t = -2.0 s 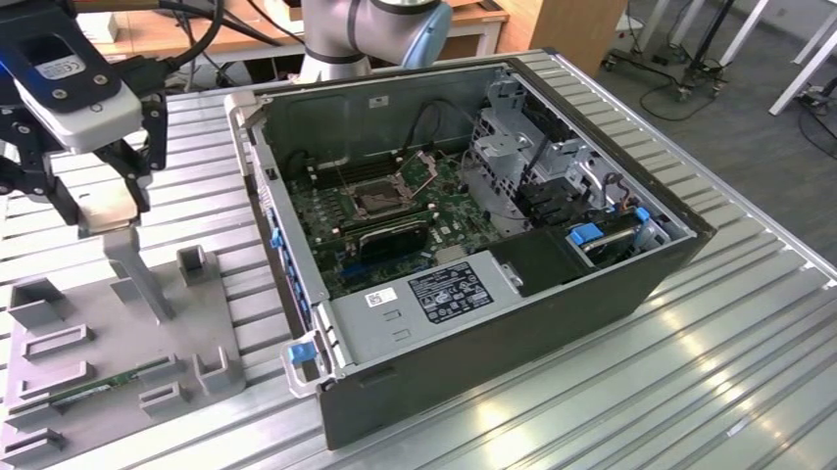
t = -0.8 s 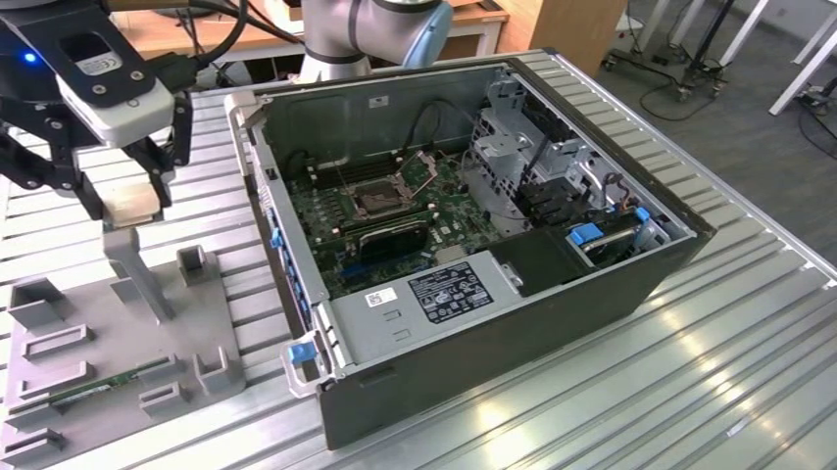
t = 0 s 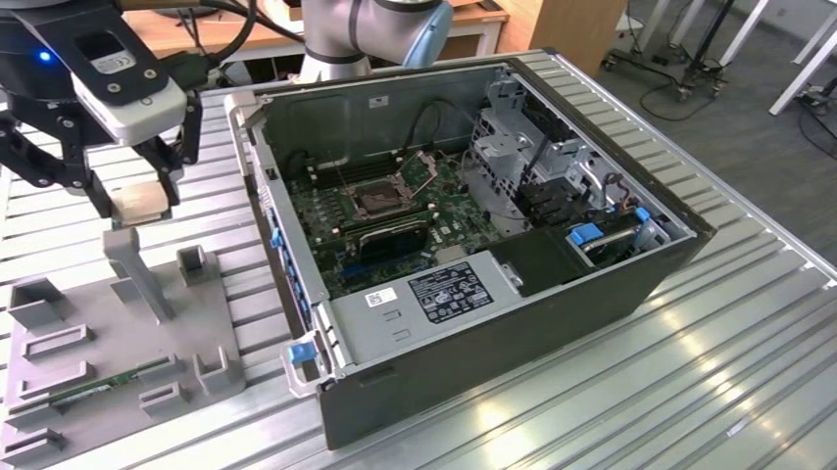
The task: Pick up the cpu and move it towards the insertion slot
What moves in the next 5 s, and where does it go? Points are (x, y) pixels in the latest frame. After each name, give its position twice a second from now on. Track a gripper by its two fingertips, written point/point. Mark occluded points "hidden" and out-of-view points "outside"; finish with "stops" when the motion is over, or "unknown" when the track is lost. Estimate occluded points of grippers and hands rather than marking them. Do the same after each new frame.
silver square CPU: (140, 204) (148, 202) (156, 201) (163, 200) (172, 197) (181, 195) (189, 193) (198, 191) (205, 190) (214, 188) (223, 186)
gripper: (214, 205)/(166, 205) (219, 205)/(171, 205) (225, 205)/(178, 204) (232, 204)/(185, 204) (239, 204)/(193, 204) (247, 204)/(200, 204) (254, 204)/(208, 204) (261, 204)/(215, 204) (268, 204)/(222, 203) (275, 203)/(229, 203) (283, 203)/(237, 203)

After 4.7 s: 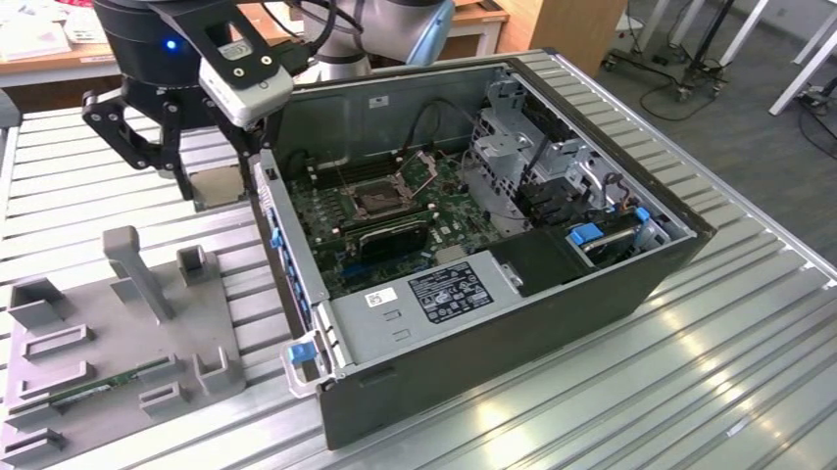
silver square CPU: (217, 187) (226, 185) (235, 183) (243, 181) (251, 180) (260, 178) (268, 176) (277, 174) (285, 172) (293, 171) (301, 170)
gripper: (279, 203)/(233, 203) (287, 203)/(241, 203) (294, 203)/(249, 203) (302, 203)/(256, 202) (309, 202)/(264, 202) (317, 202)/(272, 202) (325, 202)/(280, 202) (333, 202)/(288, 202) (340, 202)/(295, 202) (347, 202)/(302, 201) (355, 201)/(311, 201)

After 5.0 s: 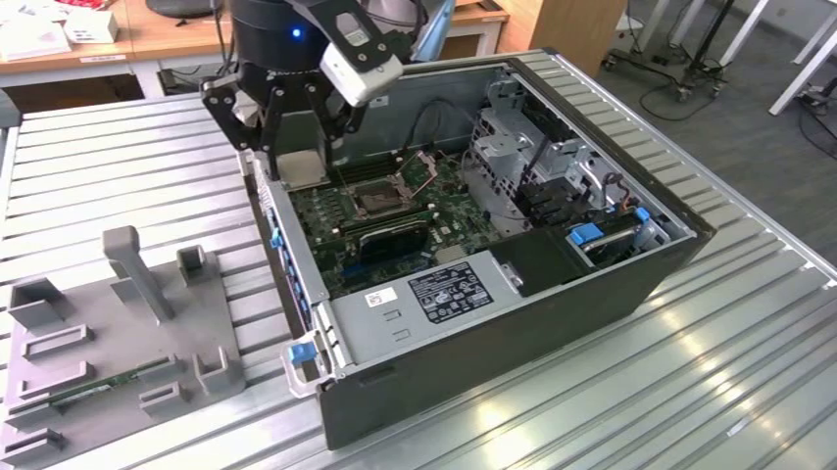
silver square CPU: (301, 170) (309, 168) (318, 166) (328, 164) (339, 163) (349, 161) (359, 159) (367, 157) (376, 155) (384, 153) (392, 151)
gripper: (355, 201)/(311, 201) (363, 201)/(319, 201) (372, 201)/(327, 201) (380, 201)/(336, 200) (391, 200)/(348, 200) (403, 200)/(359, 200) (412, 200)/(369, 200) (421, 200)/(378, 200) (431, 200)/(387, 199) (440, 199)/(397, 199) (448, 199)/(405, 199)

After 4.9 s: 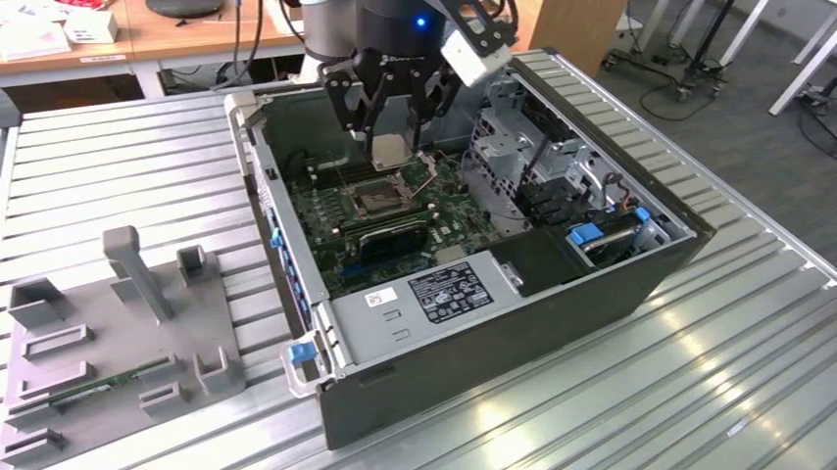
silver square CPU: (391, 151) (396, 151) (399, 150) (402, 149) (408, 148) (418, 146) (424, 145) (425, 144) (423, 142) (420, 138) (416, 133)
gripper: (447, 199)/(404, 199) (453, 199)/(411, 199) (455, 199)/(412, 199) (456, 199)/(413, 199) (465, 199)/(422, 198) (476, 198)/(434, 198) (485, 198)/(443, 198) (485, 198)/(443, 198) (485, 196)/(443, 196) (483, 192)/(441, 191) (481, 186)/(440, 186)

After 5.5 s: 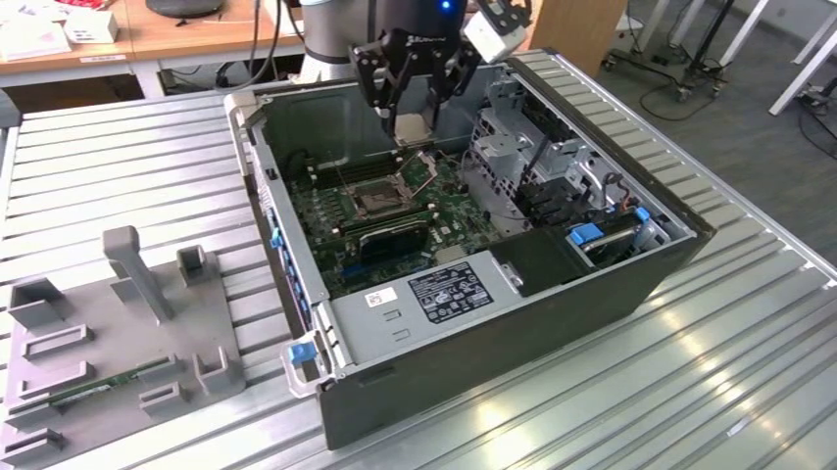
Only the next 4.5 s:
silver square CPU: (412, 129) (408, 126) (405, 123) (402, 120) (399, 121) (397, 121) (395, 122) stops

